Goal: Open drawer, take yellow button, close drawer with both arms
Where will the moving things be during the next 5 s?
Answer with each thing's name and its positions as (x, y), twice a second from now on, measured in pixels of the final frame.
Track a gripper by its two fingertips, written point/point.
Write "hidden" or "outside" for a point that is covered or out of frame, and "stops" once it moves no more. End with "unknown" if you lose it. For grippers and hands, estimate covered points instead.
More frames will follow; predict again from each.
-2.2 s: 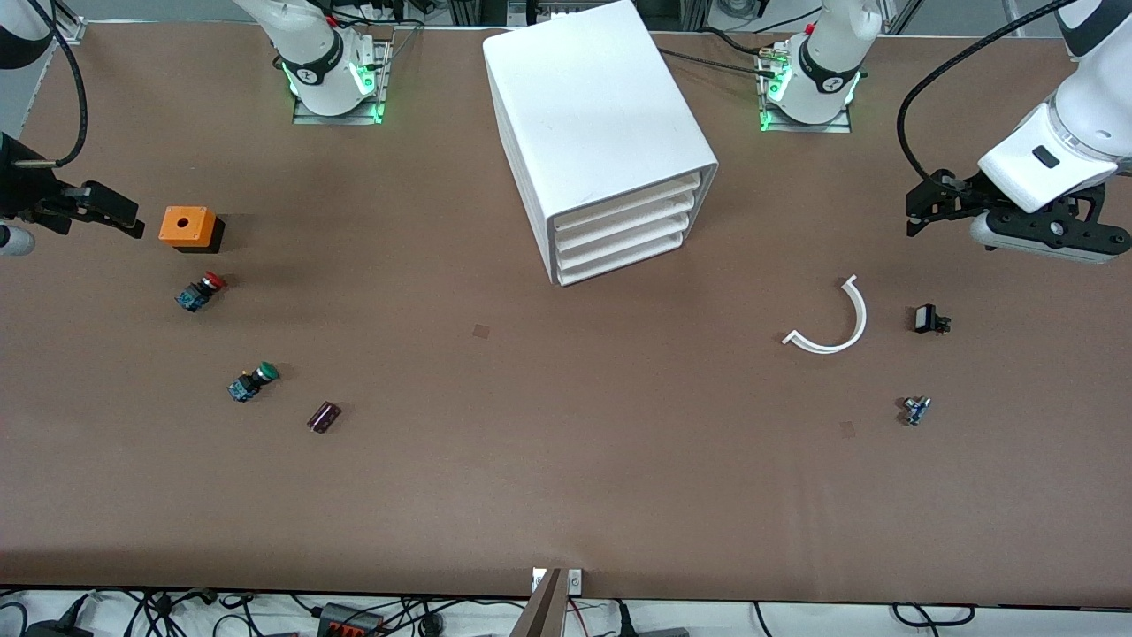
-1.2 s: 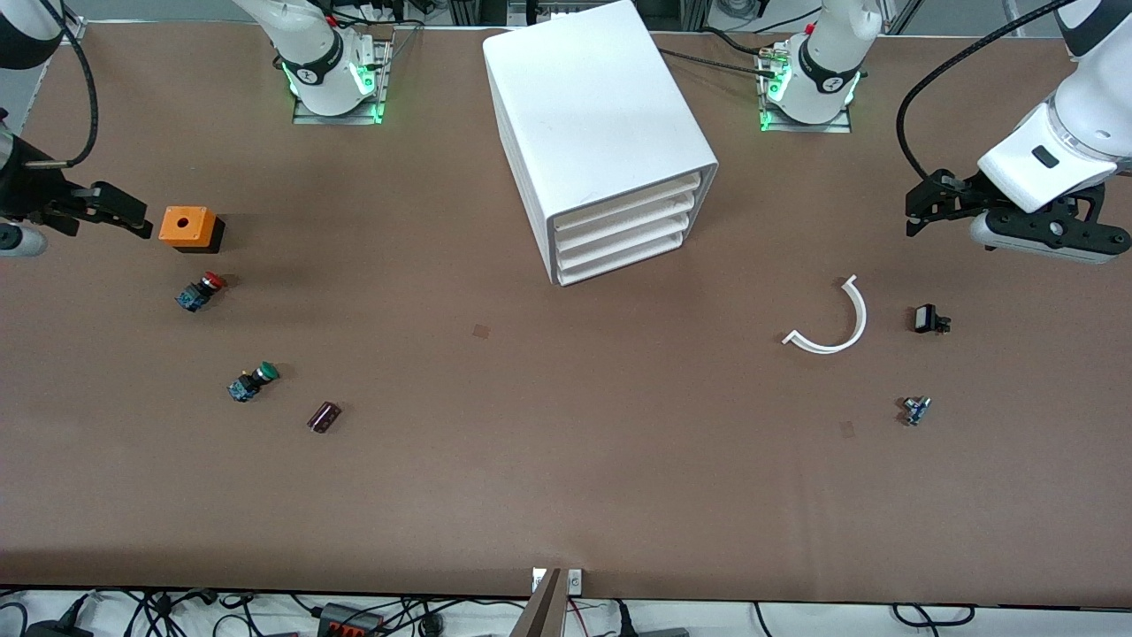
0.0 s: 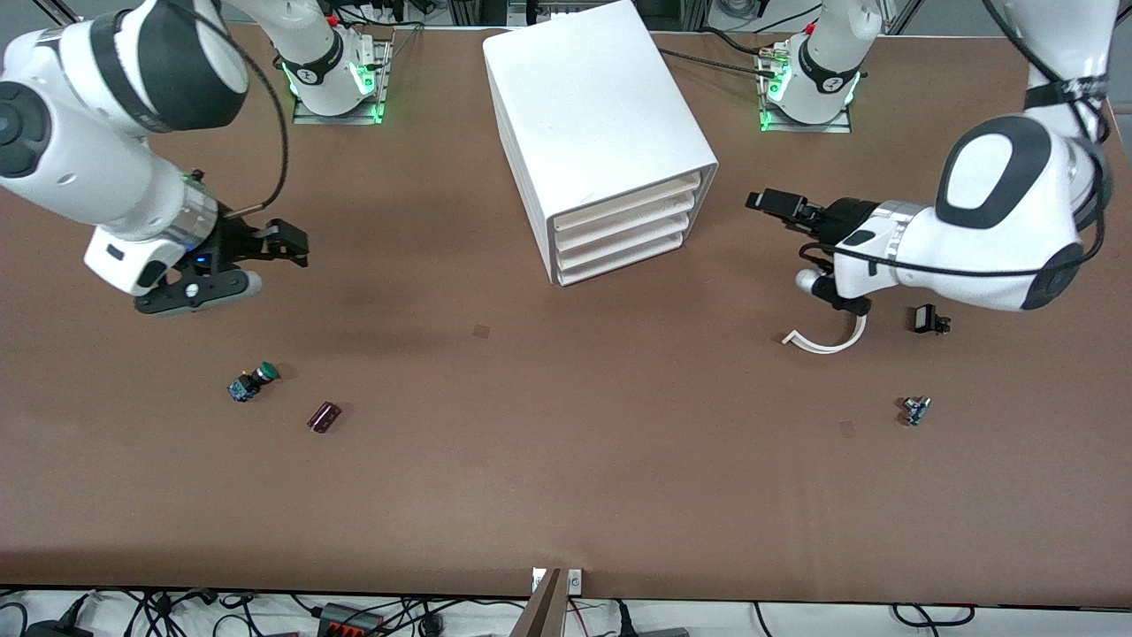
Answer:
white top drawer: (594, 131) (594, 131) (594, 131) (594, 131) (597, 137) (609, 167) (626, 203) stops
robot's left gripper: (750, 200)/(787, 221) (688, 210)/(709, 238) (659, 198)/(668, 224) (651, 191)/(656, 210) (651, 195)/(653, 200) (663, 225)/(665, 231) (683, 265)/(684, 272) (702, 265)/(714, 290) (747, 259)/(783, 283) (815, 258)/(872, 277) (843, 270)/(910, 286)
robot's right gripper: (238, 276)/(299, 262) (292, 280)/(351, 261) (326, 284)/(383, 264) (330, 291)/(386, 271) (328, 295)/(384, 275) (334, 307)/(392, 285) (409, 305)/(466, 277) (489, 294)/(548, 273) (576, 262)/(634, 241) (611, 261)/(666, 244) (625, 257)/(671, 244)

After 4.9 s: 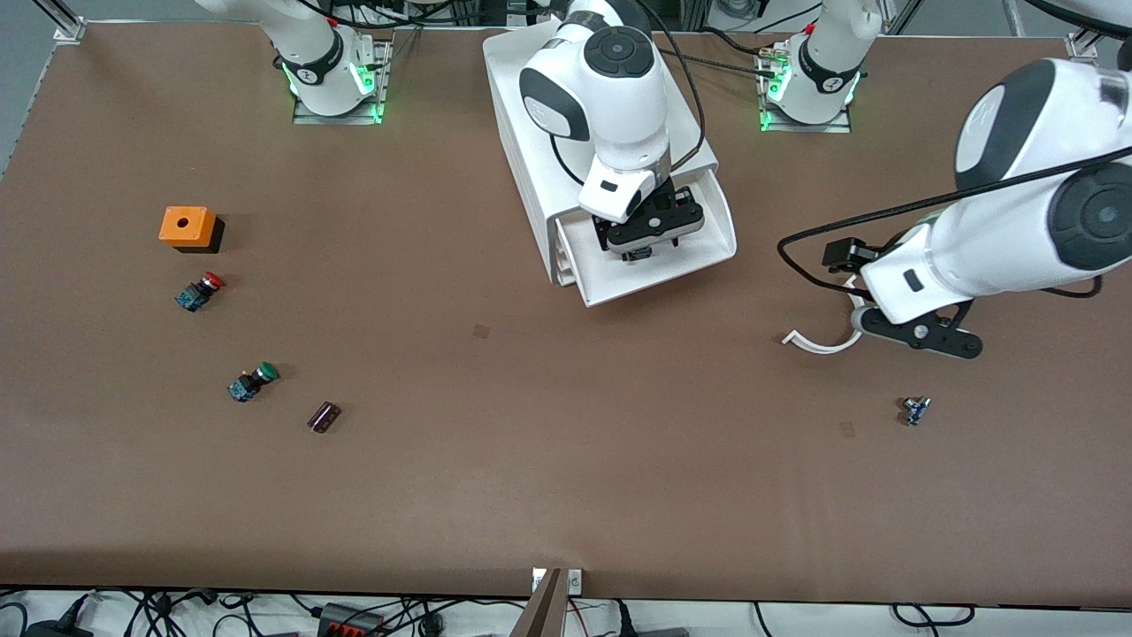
white top drawer: (626, 203) (626, 203) (626, 203) (626, 203) (626, 203) (626, 203) (626, 203) (626, 203) (622, 194) (605, 155) (597, 138)
yellow push button: (635, 234) (635, 234) (635, 234) (637, 234) (596, 263) (545, 292) hidden (374, 335) (367, 345) stops
robot's left gripper: (834, 266)/(900, 283) (852, 273)/(921, 288) (848, 274)/(916, 286) (847, 274)/(916, 286) (847, 274)/(916, 286) (808, 302)/(872, 301) (721, 329)/(776, 322) (661, 312)/(712, 303) (640, 287)/(690, 277) (615, 246)/(664, 234) (604, 231)/(653, 216)
robot's right gripper: (625, 258)/(672, 244) (619, 254)/(664, 242) (625, 253)/(655, 245) (629, 254)/(652, 248) (609, 270)/(635, 266) (451, 333)/(479, 332) (388, 345)/(412, 345) (363, 350)/(385, 350) (357, 360)/(378, 358) (362, 368)/(382, 365) (341, 376)/(383, 370)

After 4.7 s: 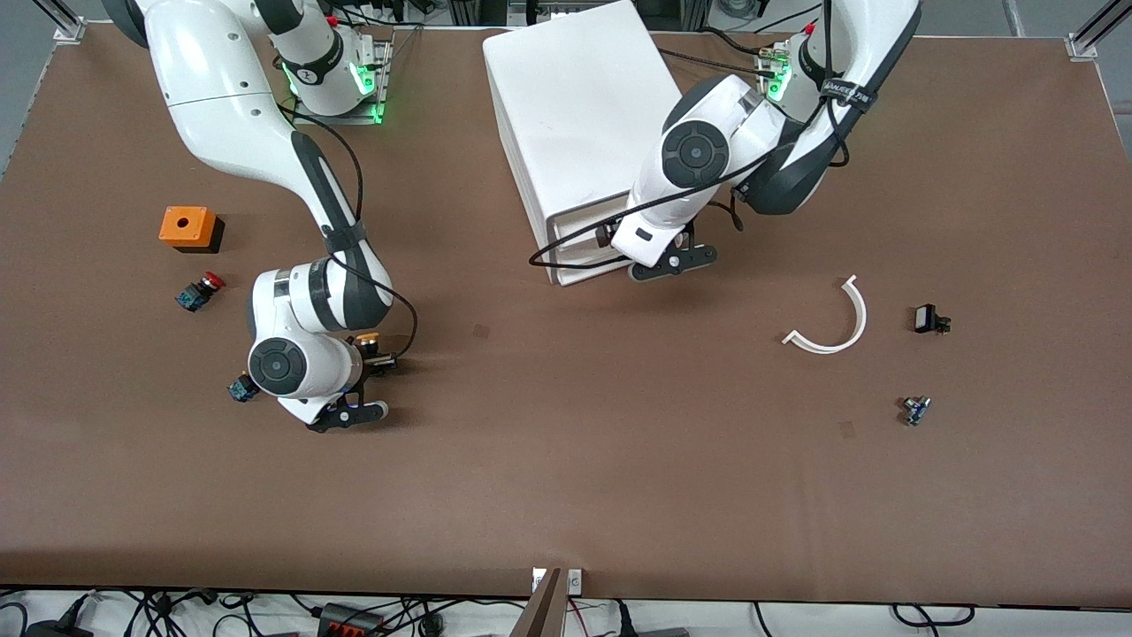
robot's left gripper: (612, 242)/(662, 229) (603, 229)/(652, 214) (604, 225)/(652, 211) (643, 249)/(695, 235) (756, 275)/(818, 280) (859, 274)/(923, 290) (915, 258)/(986, 273) (912, 222)/(981, 236) (910, 223)/(979, 237) stops
robot's right gripper: (360, 369)/(382, 365) (320, 375)/(371, 368) (237, 341)/(299, 336) (167, 308)/(234, 307) (108, 298)/(176, 302) (23, 278)/(90, 284) (26, 267)/(98, 273) (49, 237)/(119, 242) (58, 225)/(126, 229) stops

